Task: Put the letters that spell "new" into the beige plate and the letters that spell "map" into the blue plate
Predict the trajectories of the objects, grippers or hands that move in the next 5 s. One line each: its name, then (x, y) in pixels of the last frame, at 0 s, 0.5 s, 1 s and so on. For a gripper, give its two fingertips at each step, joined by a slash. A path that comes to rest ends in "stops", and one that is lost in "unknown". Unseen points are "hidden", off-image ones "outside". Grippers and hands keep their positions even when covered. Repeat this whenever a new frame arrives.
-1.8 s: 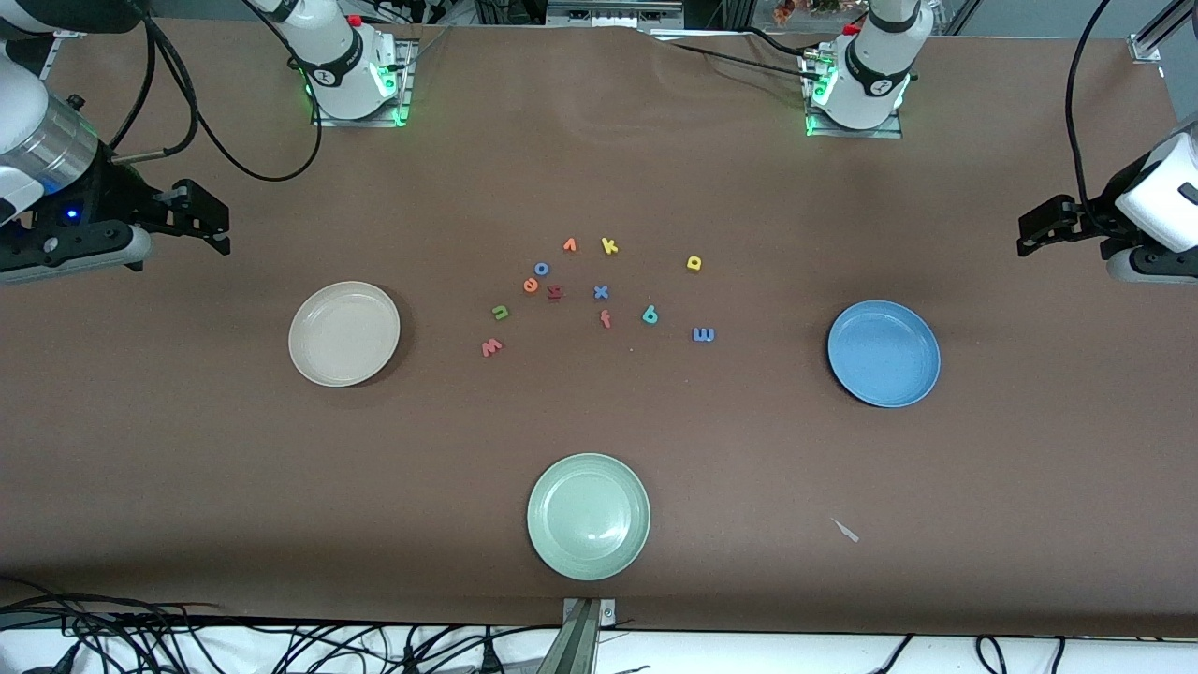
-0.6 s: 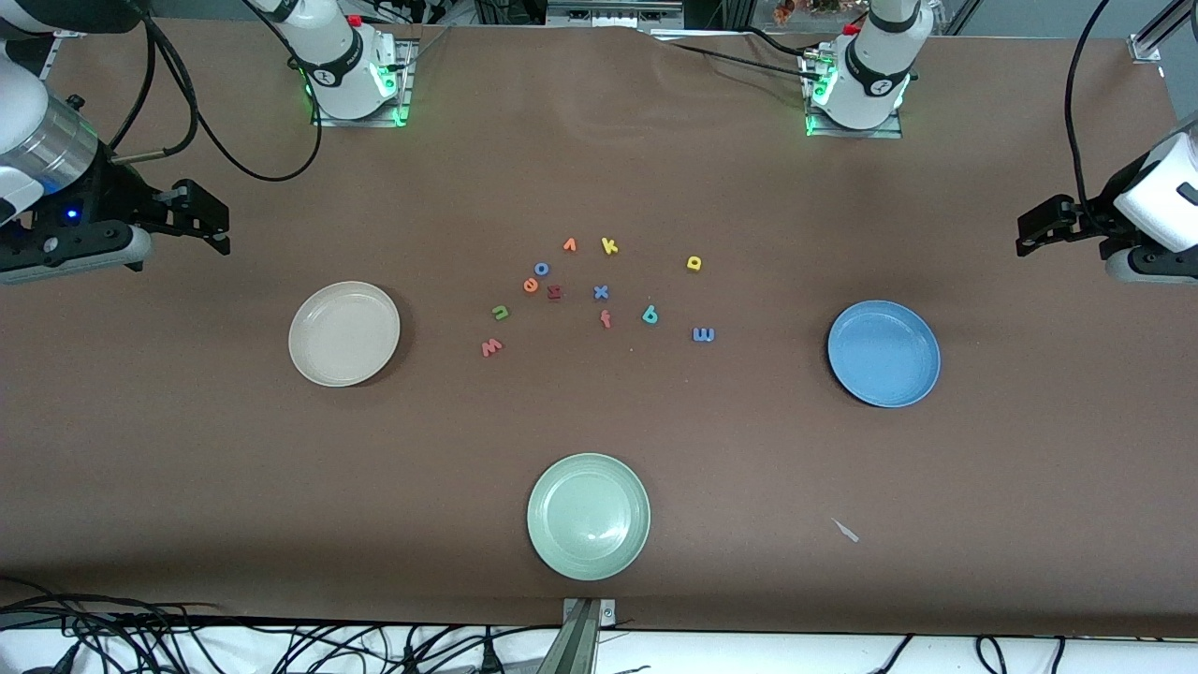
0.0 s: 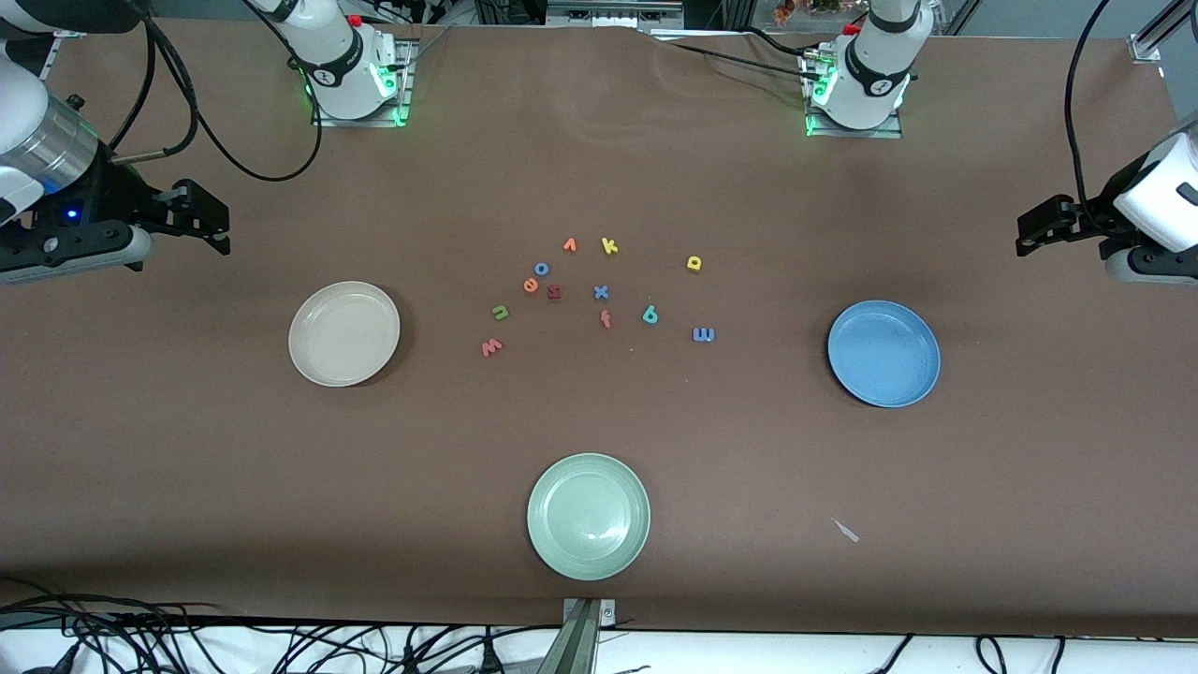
robot's left gripper: (1023, 248)/(1102, 251) (1023, 248)/(1102, 251) (1023, 248)/(1102, 251) (1023, 248)/(1101, 251) (1021, 248)/(1099, 252) (1019, 248)/(1097, 252) (1017, 249)/(1094, 252) (1008, 250)/(1083, 254) (967, 263)/(1038, 263) (840, 322)/(898, 302) (747, 353)/(784, 318)
robot's right gripper: (145, 265)/(224, 250) (145, 265)/(224, 250) (145, 265)/(224, 250) (146, 265)/(225, 250) (146, 265)/(225, 249) (146, 265)/(225, 250) (146, 265)/(225, 250) (146, 265)/(225, 250) (147, 275)/(227, 260) (182, 310)/(255, 294) (225, 331)/(291, 315)

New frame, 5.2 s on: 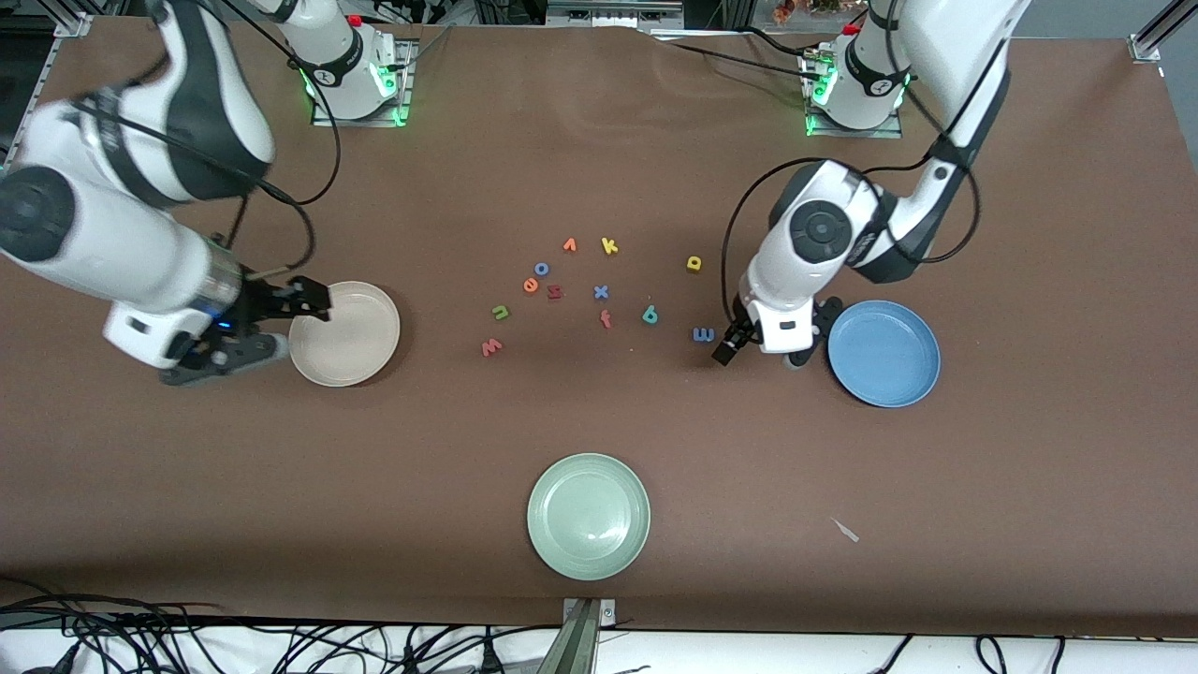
blue letter m: (704, 335) (704, 335) hidden hidden hidden hidden hidden hidden hidden hidden (867, 356)
robot's left gripper: (723, 356)/(753, 318) (705, 368)/(718, 324) (698, 362)/(707, 321) (697, 356)/(702, 328) (701, 354)/(703, 341) (734, 352)/(741, 340) (811, 353)/(826, 347) (877, 353)/(893, 353) (867, 352)/(894, 353) (827, 331)/(880, 334) (739, 284)/(789, 289)
robot's right gripper: (258, 334)/(321, 316) (324, 338)/(382, 321) (440, 325)/(497, 311) (457, 332)/(507, 312) (473, 361)/(515, 341) (479, 369)/(518, 349) (480, 365)/(515, 347) (479, 358)/(510, 342) (479, 356)/(507, 341) (485, 353)/(503, 344) (460, 351)/(479, 340)

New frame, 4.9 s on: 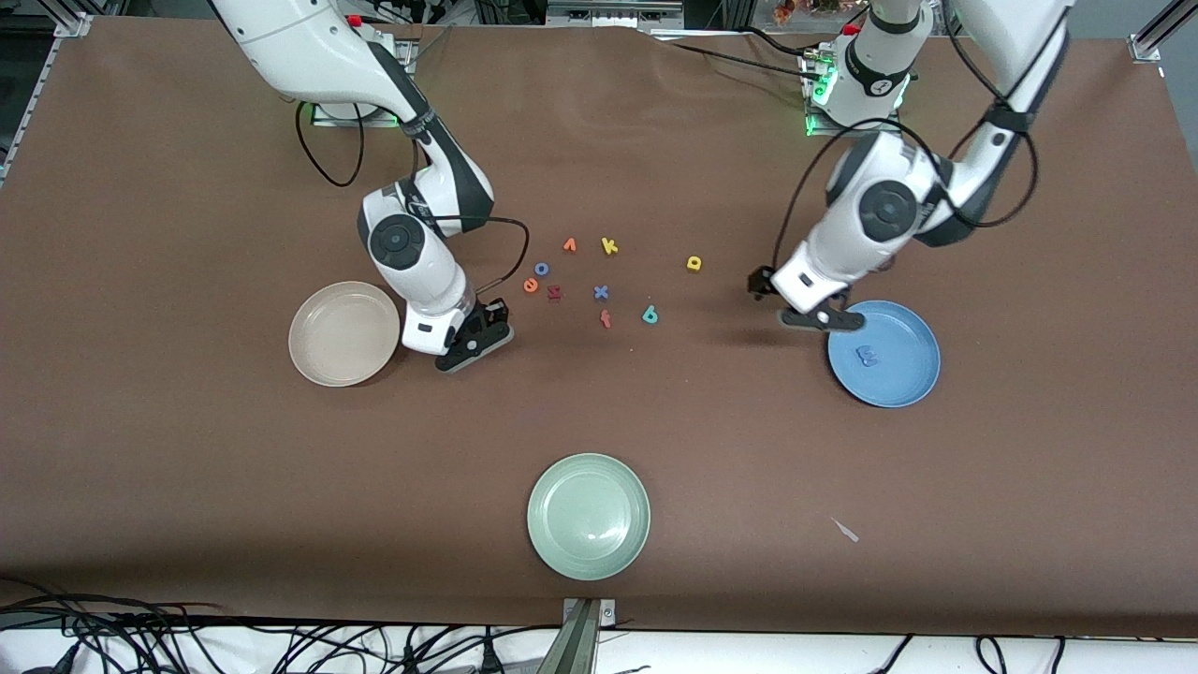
robot's left gripper: (758, 296)/(808, 300) (710, 260)/(758, 272) (684, 258)/(728, 269) (684, 262)/(718, 269) (692, 265)/(706, 267) (691, 270)/(704, 272) (716, 297)/(731, 297) (805, 332)/(821, 333) (896, 344)/(912, 345) (892, 344)/(929, 348) (804, 350)/(857, 352)
robot's right gripper: (475, 352)/(494, 341) (370, 351)/(389, 339) (334, 330)/(354, 317) (376, 328)/(409, 311) (463, 313)/(497, 301) (485, 313)/(518, 303) (492, 314)/(517, 305) (497, 315)/(509, 310) (408, 336)/(421, 330) (348, 334)/(363, 327) (372, 329)/(402, 316)

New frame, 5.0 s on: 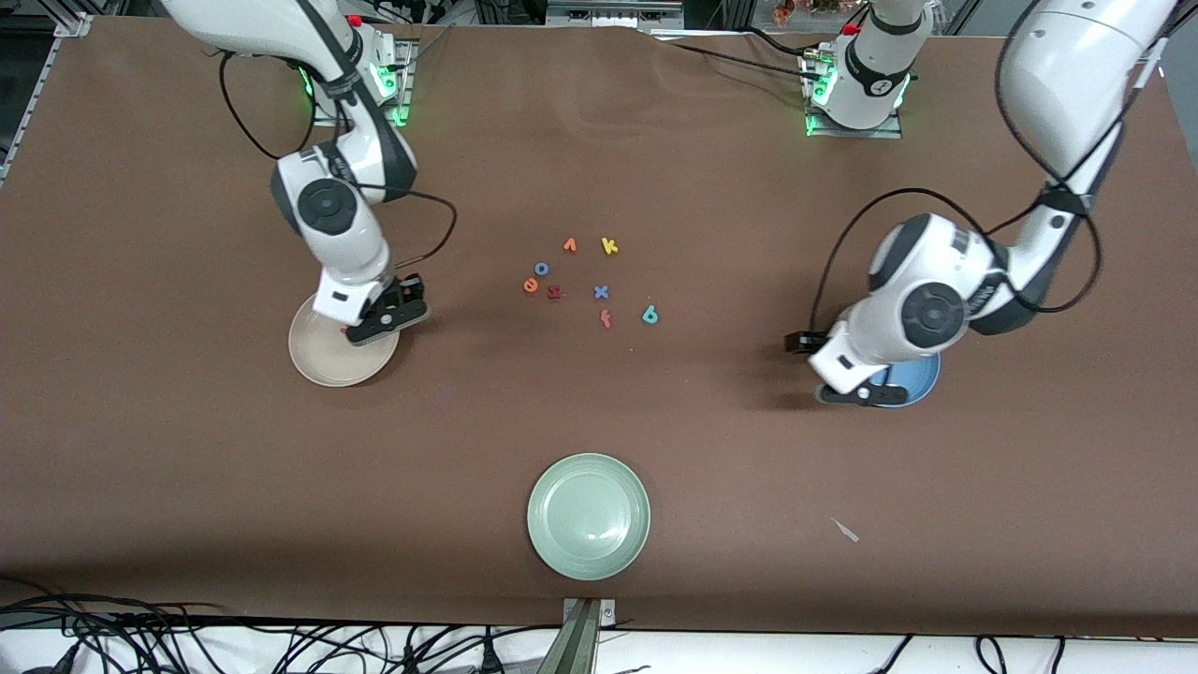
orange letter e: (530, 285) (530, 285) (530, 285) hidden hidden hidden hidden hidden hidden hidden (337, 343)
robot's left gripper: (797, 350)/(849, 351) (690, 335)/(740, 334) (646, 307)/(694, 311) (633, 304)/(673, 309) (637, 310)/(667, 313) (641, 311)/(660, 313) (646, 312)/(655, 313) (648, 312)/(653, 313) (659, 321)/(664, 322) (734, 342)/(741, 342) (841, 344)/(847, 344)
robot's right gripper: (378, 327)/(408, 315) (473, 293)/(504, 291) (511, 286)/(540, 292) (518, 282)/(547, 287) (517, 283)/(543, 287) (520, 284)/(538, 287) (509, 293)/(522, 294) (415, 314)/(431, 313) (324, 335)/(340, 330) (311, 337)/(334, 330) (288, 349)/(341, 335)

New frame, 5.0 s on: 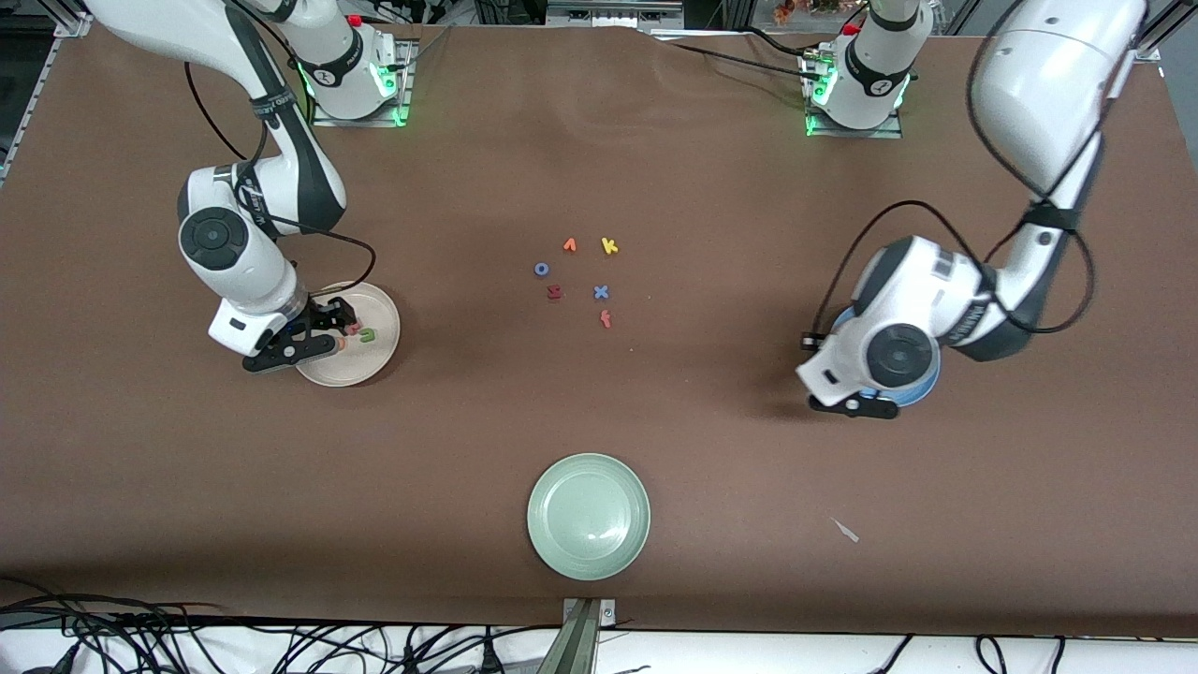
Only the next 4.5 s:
robot's left gripper: (830, 344)/(837, 344) (897, 340)/(905, 341) (894, 341)/(938, 350) (932, 331)/(992, 340) (968, 320)/(1032, 320) (1029, 273)/(1100, 269) (1046, 249)/(1121, 245) (1034, 252)/(1113, 250) stops
robot's right gripper: (289, 347)/(342, 333) (259, 339)/(321, 326) (186, 279)/(257, 265) (153, 266)/(227, 253) (135, 264)/(213, 251) (122, 265)/(204, 253) (129, 265)/(209, 252) (134, 253)/(214, 241) stops

